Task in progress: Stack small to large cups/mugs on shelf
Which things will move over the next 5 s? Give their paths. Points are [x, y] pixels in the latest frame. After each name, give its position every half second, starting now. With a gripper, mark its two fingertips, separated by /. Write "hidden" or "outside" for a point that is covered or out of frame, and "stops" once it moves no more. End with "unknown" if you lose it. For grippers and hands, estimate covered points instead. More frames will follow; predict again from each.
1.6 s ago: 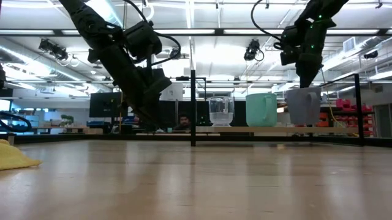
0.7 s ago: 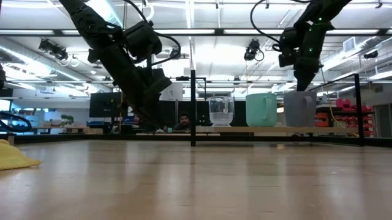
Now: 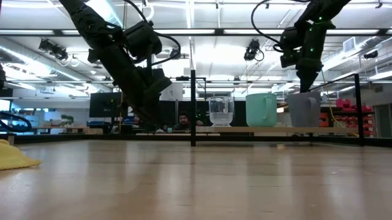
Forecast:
robot's left gripper: [162, 125]/[162, 125] [162, 125]/[162, 125] [162, 125]/[162, 125] [162, 125]/[163, 125] [162, 125]/[163, 125] [162, 125]/[162, 124] [162, 125]/[163, 125] [161, 127]/[162, 127] [173, 53]/[173, 52] outside outside
robot's right gripper: [301, 95]/[301, 95] [300, 95]/[300, 95] [299, 95]/[299, 95] [296, 94]/[296, 94] [297, 94]/[297, 95] [280, 67]/[281, 68] outside outside outside outside outside

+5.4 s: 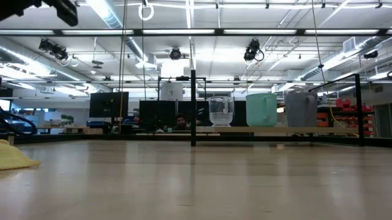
robot's left gripper: outside outside [83, 0]/outside [95, 37]/[94, 36] [96, 51]/[95, 50] stops
robot's right gripper: outside outside outside [328, 15]/[321, 21] [313, 56]/[308, 59] stops

